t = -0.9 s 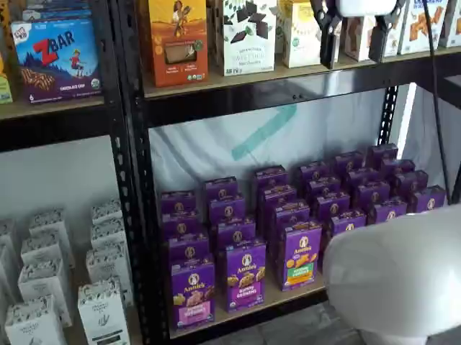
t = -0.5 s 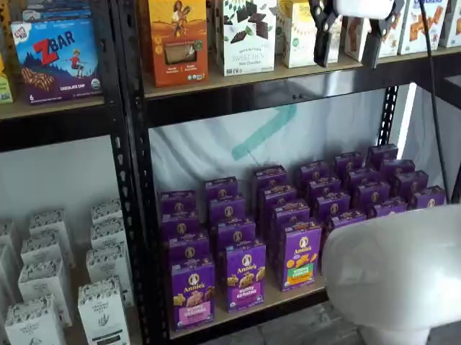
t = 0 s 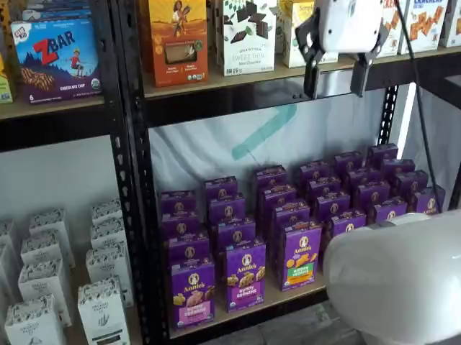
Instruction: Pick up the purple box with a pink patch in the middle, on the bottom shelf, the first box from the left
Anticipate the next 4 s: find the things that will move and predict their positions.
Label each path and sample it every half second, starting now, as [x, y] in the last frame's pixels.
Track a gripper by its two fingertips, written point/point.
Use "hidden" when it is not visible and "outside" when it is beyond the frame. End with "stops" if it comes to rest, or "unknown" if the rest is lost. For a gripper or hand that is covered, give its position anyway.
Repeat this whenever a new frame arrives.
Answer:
white gripper with black fingers: [312, 98]/[359, 96] [297, 149]/[341, 147] [294, 195]/[335, 187] [281, 228]/[320, 217] [265, 253]/[303, 243] [250, 267]/[288, 258] [234, 275]/[274, 267] [222, 275]/[255, 267] [209, 272]/[243, 265]

